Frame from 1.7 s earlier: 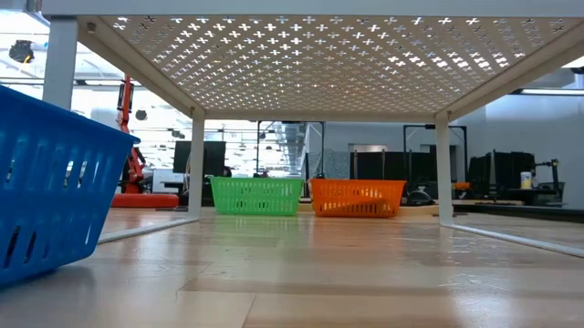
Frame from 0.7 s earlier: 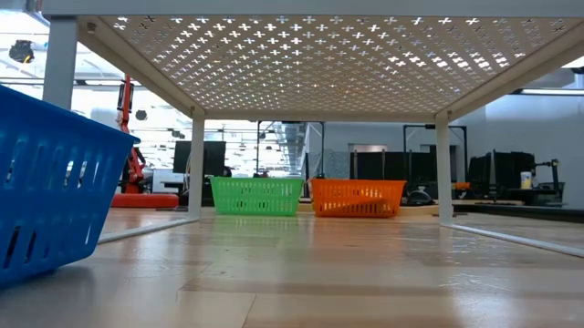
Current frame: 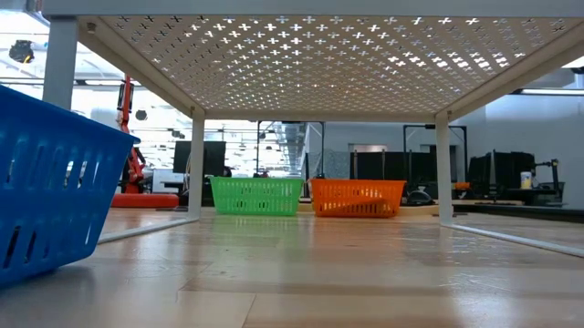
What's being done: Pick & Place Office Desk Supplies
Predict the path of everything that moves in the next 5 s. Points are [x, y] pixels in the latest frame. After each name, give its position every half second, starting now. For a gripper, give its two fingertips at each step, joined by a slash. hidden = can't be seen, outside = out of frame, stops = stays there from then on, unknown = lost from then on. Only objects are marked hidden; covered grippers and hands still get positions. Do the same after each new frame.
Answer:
small dark paper clip: [172, 210] [172, 210] [172, 210] [172, 210] [172, 210] [175, 198] hidden hidden [232, 125] [235, 142] [239, 159]
left gripper: outside [190, 156]/[198, 153] [181, 175]/[191, 172] [176, 194]/[187, 192] [177, 203]/[184, 202] [180, 198]/[184, 197] [187, 147]/[191, 146] [206, 109]/[209, 108] [236, 117]/[240, 116] [243, 134]/[248, 132] [249, 151]/[255, 148]

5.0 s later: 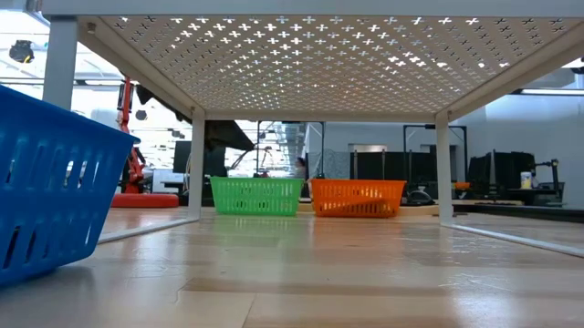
blue plastic basket: [47, 182] [47, 182] [47, 182] [47, 182] [47, 182] [47, 182] [47, 182] [57, 185] [60, 190] stops
left gripper: [249, 151]/[255, 148] outside outside outside [274, 137]/[280, 132] [272, 163]/[277, 159] [273, 188]/[278, 185] [271, 202]/[277, 200] [268, 209]/[276, 207] stops

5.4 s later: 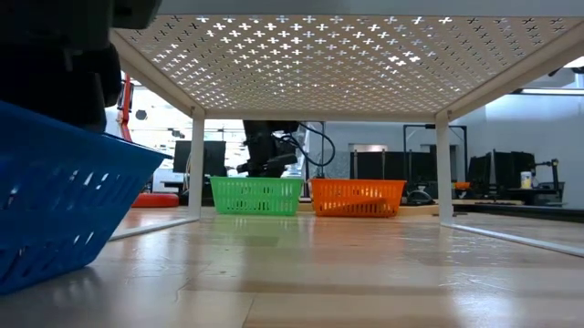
blue plastic basket: [59, 194] [48, 191] [36, 188] [40, 189] [44, 190] [45, 191] [33, 187] [26, 183] [23, 179] hidden hidden
left gripper: [270, 209]/[276, 207] [271, 208]/[276, 206] [272, 207]/[277, 205] [271, 208]/[276, 206] [269, 209]/[275, 207] [268, 209]/[274, 208] [268, 209]/[274, 207] [288, 174]/[294, 171] [303, 145]/[309, 142] [278, 177]/[287, 175] [258, 204]/[269, 202]

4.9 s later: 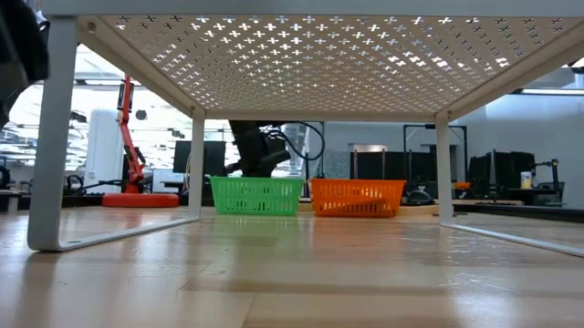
tan rubber band: [303, 208] [303, 208] [303, 208] [297, 191] [298, 156] [294, 136] [279, 145] [262, 170] [255, 198] stops
left gripper: [257, 202]/[268, 200] [262, 209]/[270, 207] [266, 209]/[270, 208] [279, 174]/[283, 173] [280, 132]/[285, 130] [279, 114]/[283, 112] [271, 135]/[276, 134] [260, 162]/[267, 158] [244, 165]/[255, 158] [224, 164]/[235, 161] outside

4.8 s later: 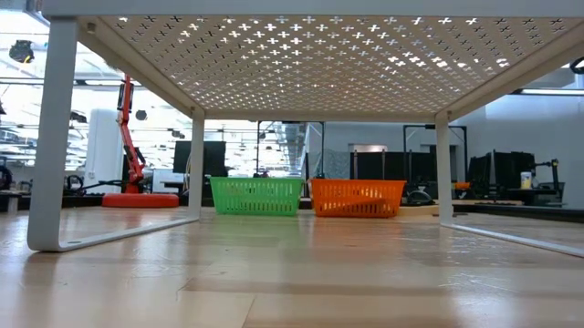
blue plastic basket: hidden hidden [18, 180] [57, 158] [68, 184] stops
tan rubber band: [418, 210] [418, 210] [418, 210] [418, 210] [418, 210] [418, 210] [418, 210] [418, 210] [417, 210] [406, 176] hidden
right gripper: outside outside outside outside outside outside outside [436, 209]/[444, 210] [433, 206]/[439, 207] [408, 151]/[413, 152] outside

